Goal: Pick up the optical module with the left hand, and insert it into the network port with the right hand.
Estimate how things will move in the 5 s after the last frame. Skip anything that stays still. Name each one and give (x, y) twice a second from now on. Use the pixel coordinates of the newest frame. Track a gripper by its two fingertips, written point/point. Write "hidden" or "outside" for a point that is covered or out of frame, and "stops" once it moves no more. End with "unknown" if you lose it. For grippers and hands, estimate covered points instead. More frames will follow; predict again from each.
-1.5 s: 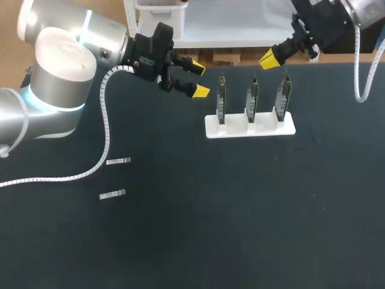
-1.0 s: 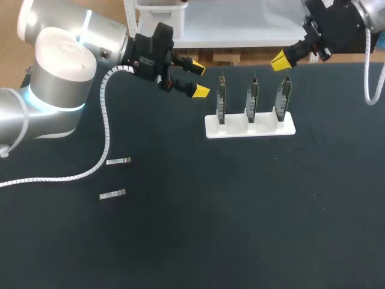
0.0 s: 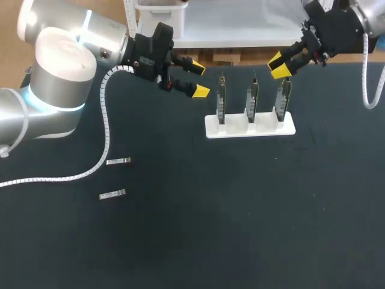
robot's left gripper: (203, 72)/(207, 92) (188, 57)/(193, 82) (132, 84)/(135, 114) (106, 94)/(117, 125) (107, 106)/(116, 138) (108, 129)/(112, 161) (110, 141)/(112, 171) (112, 146)/(113, 175) (112, 149)/(114, 177) (111, 153)/(112, 180) (112, 155)/(113, 182)
robot's right gripper: (272, 74)/(270, 67) (275, 81)/(267, 61) stops

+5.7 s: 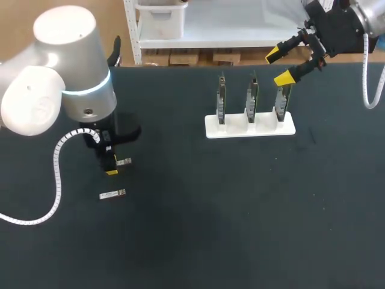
silver optical module: (119, 163) (128, 141) (132, 124) (135, 111) (154, 93) (185, 68) (215, 57) (240, 54) (250, 60) (256, 58) (257, 58)
robot's left gripper: (113, 164)/(113, 172) (122, 157)/(123, 160) (128, 118)/(129, 122) (125, 121)/(125, 125) (156, 98)/(156, 102) (184, 70)/(184, 75) (215, 61)/(216, 65) (241, 61)/(241, 64) (250, 66)/(251, 70) (258, 64)/(258, 67) (258, 61)/(259, 64)

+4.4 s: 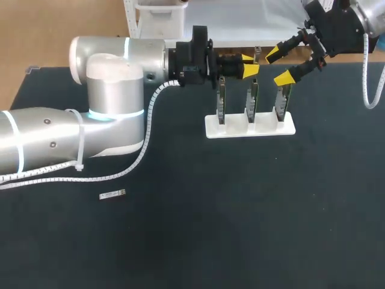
robot's right gripper: (275, 81)/(267, 61) (275, 81)/(267, 61) (275, 81)/(267, 61) (275, 81)/(267, 61) (275, 81)/(267, 61) (275, 78)/(267, 57) (272, 66)/(264, 44) (261, 64)/(254, 41) (259, 63)/(252, 41) (262, 61)/(254, 40) (260, 60)/(254, 44)

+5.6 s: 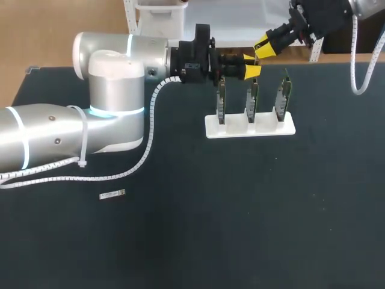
silver optical module: (257, 59) (256, 59) (256, 59) (256, 59) (256, 59) (257, 61) (255, 64) (254, 67) stops
robot's left gripper: (258, 64)/(259, 69) (257, 58)/(261, 79) (250, 59)/(256, 80) (244, 61)/(251, 83) stops
robot's right gripper: (257, 53)/(256, 50) (256, 53)/(255, 50) (257, 52)/(256, 49) (257, 52)/(256, 49) (258, 52)/(257, 49) (258, 54)/(256, 51) (256, 59)/(255, 56) (255, 61)/(254, 57) (254, 65)/(253, 61) stops

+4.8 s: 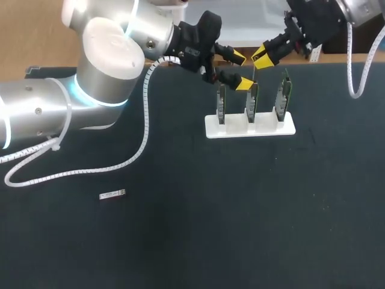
robot's right gripper: (255, 64)/(254, 61) (255, 66)/(254, 62) (255, 64)/(254, 61) (255, 66)/(254, 62) (255, 65)/(254, 61) (255, 63)/(254, 60) (255, 65)/(254, 61) (255, 64)/(254, 60) (256, 66)/(255, 62) (254, 69)/(253, 66) (257, 73)/(254, 59)

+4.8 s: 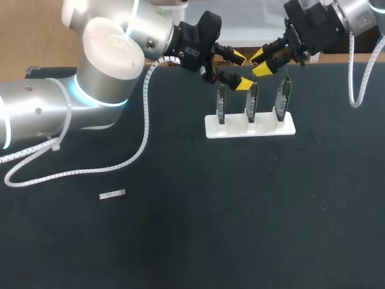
silver optical module: (254, 75) (254, 75) (254, 75) (254, 75) (254, 75) (254, 79) (254, 83) (254, 86) (254, 88) stops
robot's right gripper: (254, 71)/(253, 63) (266, 75)/(260, 53) (267, 64)/(262, 49) (257, 56)/(257, 56) (253, 60)/(253, 59) (252, 64)/(252, 64) (253, 68)/(253, 68) (254, 73)/(254, 72) stops

